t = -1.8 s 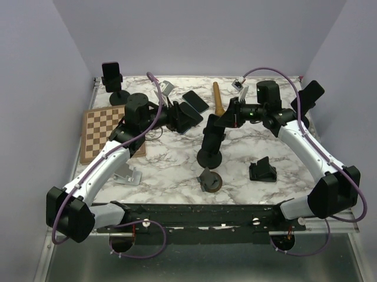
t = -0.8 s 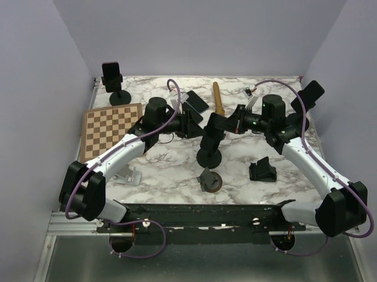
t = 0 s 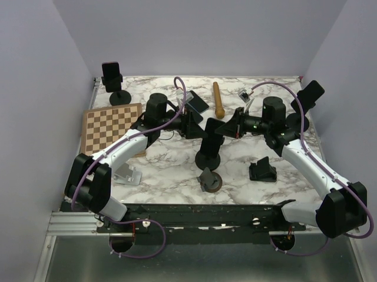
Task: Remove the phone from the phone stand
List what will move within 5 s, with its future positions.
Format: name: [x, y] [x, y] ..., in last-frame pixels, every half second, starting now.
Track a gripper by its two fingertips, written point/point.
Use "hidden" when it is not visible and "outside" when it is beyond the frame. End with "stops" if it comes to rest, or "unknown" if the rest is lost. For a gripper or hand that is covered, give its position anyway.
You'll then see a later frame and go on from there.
black phone: [213, 136] [213, 140] [211, 139] [208, 138] [207, 137] [209, 136] [213, 134] [223, 129] [219, 130] stops
robot's left gripper: [205, 132]/[208, 134] [207, 137]/[208, 140] [207, 140]/[208, 144] [192, 124]/[199, 134] [161, 104]/[179, 112] [162, 106]/[179, 112] [172, 110]/[185, 116] [201, 125]/[207, 131] [209, 133]/[213, 137] [211, 133]/[213, 134] [212, 135]/[213, 136]
robot's right gripper: [216, 131]/[216, 131] [216, 134]/[217, 133] [217, 123]/[228, 122] [198, 125]/[219, 126] [193, 128]/[216, 127] [194, 128]/[215, 127] [200, 127]/[219, 125] [212, 121]/[230, 120] [207, 122]/[224, 121] [207, 122]/[223, 121] [212, 125]/[226, 122]

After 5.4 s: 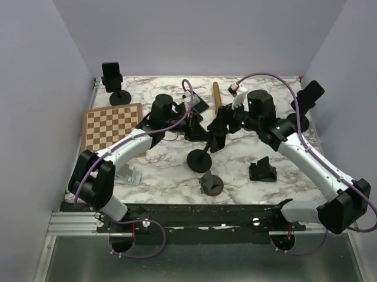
black phone: [219, 133] [217, 136] [224, 128] [238, 118] [244, 121] [243, 126] [237, 134] [233, 138] stops
black round-base phone stand: [204, 152] [207, 154] [210, 155] stops
robot's left gripper: [211, 137]/[212, 138] [210, 139]/[211, 140] [209, 137]/[209, 137] [194, 121]/[201, 129] [184, 117]/[195, 127] [179, 115]/[192, 124] stops
robot's right gripper: [208, 128]/[220, 122] [203, 129]/[213, 122] [207, 117]/[217, 112] [231, 101]/[247, 103] [244, 106]/[263, 109] [237, 115]/[253, 116] [227, 127]/[241, 127] [225, 129]/[239, 130] [223, 129]/[240, 131] [232, 114]/[250, 119] [280, 94]/[297, 107]

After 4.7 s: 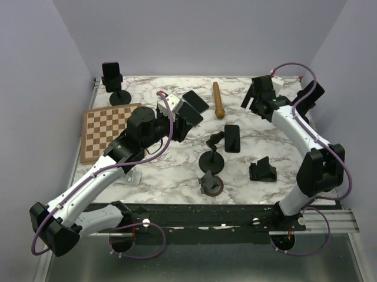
black phone: [307, 97] [307, 97] [307, 97] [308, 97] [309, 97] [309, 97] [307, 98] [301, 103] [292, 110] [268, 99] [254, 86]
black round-base phone stand: [300, 114] [300, 114] [300, 114] [301, 114] [302, 114] [302, 114] [300, 114] [293, 119] [278, 127] [257, 119] [247, 104]
robot's left gripper: [180, 115]/[192, 124] [180, 115]/[192, 124] [179, 115]/[191, 124] [179, 115]/[193, 125] [179, 114]/[194, 126] [180, 115]/[195, 126] [180, 115]/[195, 126] [181, 115]/[196, 127] [182, 116]/[197, 127] [183, 116]/[197, 128] [192, 96]/[205, 104]
robot's right gripper: [249, 105]/[267, 113] [293, 93]/[307, 109] [308, 82]/[319, 100] [308, 81]/[319, 97] [308, 88]/[320, 103] [312, 89]/[325, 104] [309, 89]/[321, 100] [300, 95]/[315, 105] [288, 101]/[303, 109] [261, 89]/[277, 93] [247, 77]/[263, 78]

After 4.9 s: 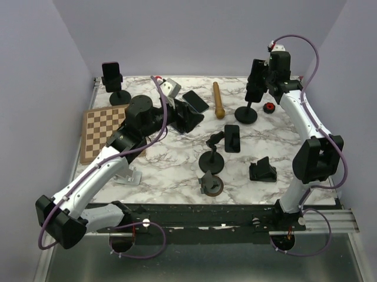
black phone: [256, 86] [246, 82] [242, 82] [240, 84] [240, 84] [241, 84] [240, 85] [243, 88] [258, 96] [261, 116] [257, 139]
black round-base phone stand: [249, 106] [240, 97] [236, 97] stops
robot's left gripper: [189, 104]/[203, 114] [212, 79]/[220, 85] [225, 86]/[229, 89] [229, 83]/[234, 86] [232, 82]/[235, 84] [233, 83]/[235, 84] [232, 83]/[234, 84] [231, 84]/[233, 84] [224, 90]/[231, 89] [192, 74]/[205, 79] [156, 96]/[175, 104]
robot's right gripper: [250, 79]/[265, 80] [237, 75]/[252, 75] [234, 75]/[248, 76] [232, 77]/[245, 78] [231, 78]/[245, 78] [232, 79]/[245, 77] [232, 81]/[242, 77] [230, 82]/[239, 80] [252, 83]/[266, 87] [255, 106]/[270, 110] [250, 131]/[264, 134]

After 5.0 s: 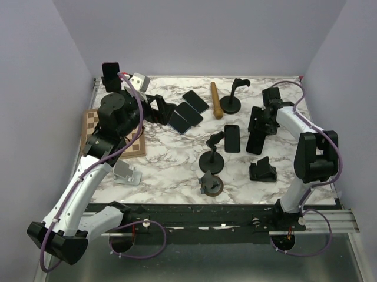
black phone: [257, 139] [250, 143] [249, 142] stops
robot's left gripper: [156, 96]/[175, 104] [150, 94]/[171, 100] [149, 93]/[170, 100] [150, 93]/[171, 100] [150, 93]/[171, 100] [150, 94]/[171, 100] [152, 95]/[172, 101] [140, 99]/[161, 101] [100, 85]/[120, 80] [97, 67]/[117, 65] [101, 69]/[120, 68]
robot's right gripper: [250, 131]/[264, 135] [243, 136]/[258, 139] [243, 134]/[257, 137] [241, 133]/[255, 135] [240, 133]/[255, 134] [239, 132]/[256, 134] [244, 121]/[262, 124] [238, 119]/[256, 122] [234, 119]/[251, 121] [232, 114]/[248, 115] [230, 115]/[246, 116]

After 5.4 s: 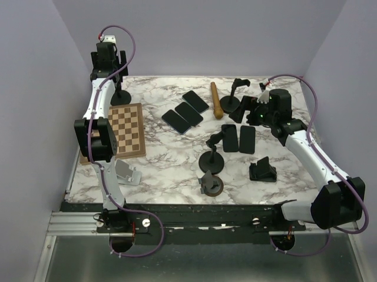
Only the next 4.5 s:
black phone with purple edge: [112, 77] [116, 76] hidden [137, 122] [143, 127] [150, 134] [155, 138] [159, 139] hidden hidden
black round-base phone stand: [118, 92] [121, 91] [130, 86] [143, 116] [150, 143] [154, 149] [159, 153] [163, 155] stops
robot's left gripper: [101, 70]/[120, 69] [104, 68]/[119, 68] [114, 57]/[131, 58] [122, 90]/[140, 89] [134, 121]/[151, 119] [140, 128]/[157, 127] [146, 134]/[163, 133] [150, 134]/[167, 133] [153, 133]/[173, 134] [113, 132]/[135, 128]
robot's right gripper: [230, 115]/[246, 117] [230, 116]/[246, 117] [232, 115]/[247, 116] [219, 108]/[235, 106] [171, 143]/[183, 133] [168, 144]/[179, 136] [170, 144]/[181, 135] [172, 144]/[186, 135] [169, 150]/[185, 140] [157, 154]/[178, 147]

